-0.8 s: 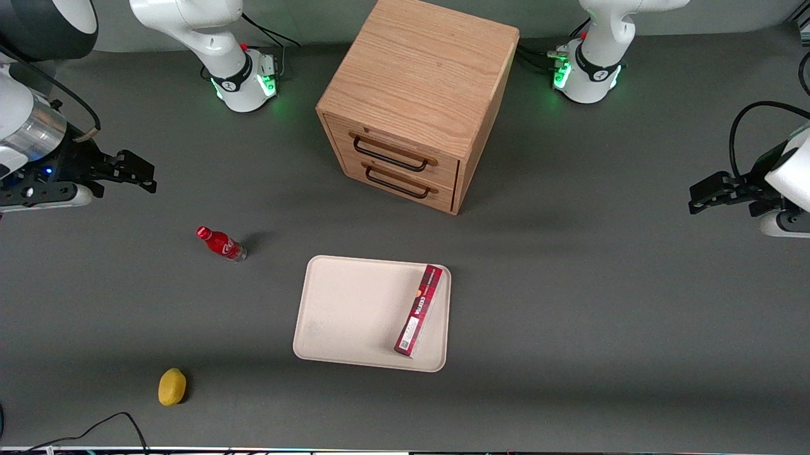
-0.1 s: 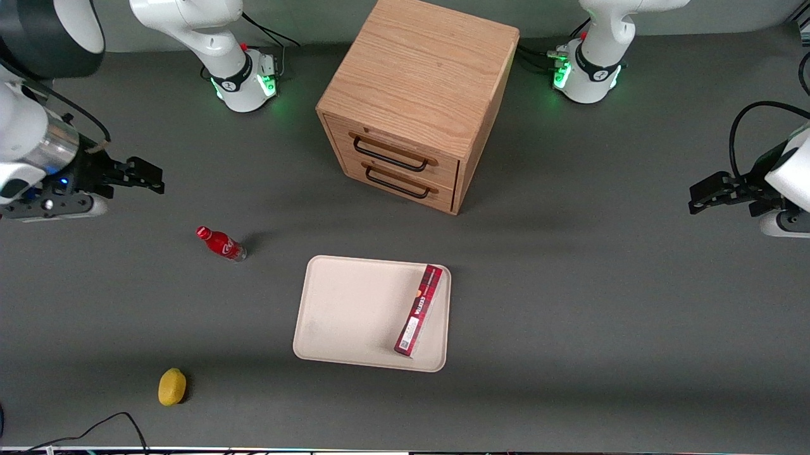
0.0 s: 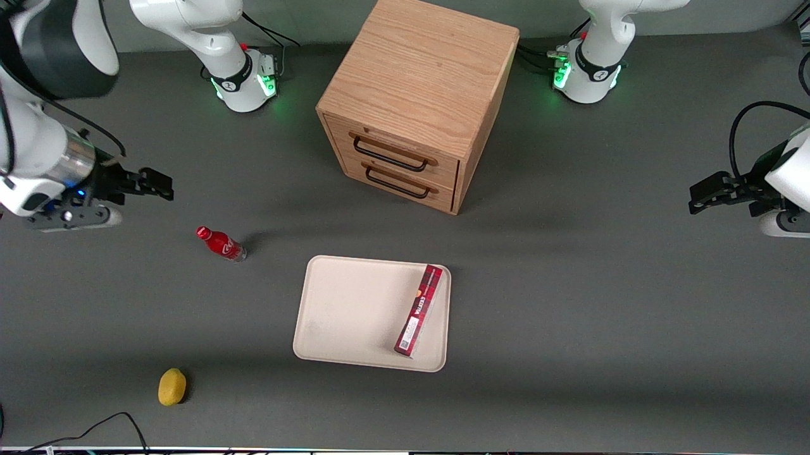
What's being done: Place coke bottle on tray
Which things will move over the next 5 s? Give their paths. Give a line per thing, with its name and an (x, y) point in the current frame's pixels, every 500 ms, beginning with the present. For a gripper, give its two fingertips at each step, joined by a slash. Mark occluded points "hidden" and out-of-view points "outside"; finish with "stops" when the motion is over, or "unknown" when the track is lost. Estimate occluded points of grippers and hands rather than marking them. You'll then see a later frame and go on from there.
red coke bottle: (221, 244) (221, 244) (221, 244) (221, 244) (210, 235) (166, 214) (205, 242) (252, 281) (300, 322) (316, 331) (313, 332)
gripper: (126, 200)/(170, 196) (176, 232)/(214, 227) (188, 235)/(223, 230) (201, 236)/(217, 233) (191, 227)/(203, 225) (123, 192)/(139, 189) (120, 208)/(136, 206) (240, 272)/(255, 274) (289, 316)/(301, 319) (298, 321)/(310, 324) (274, 308)/(308, 316)

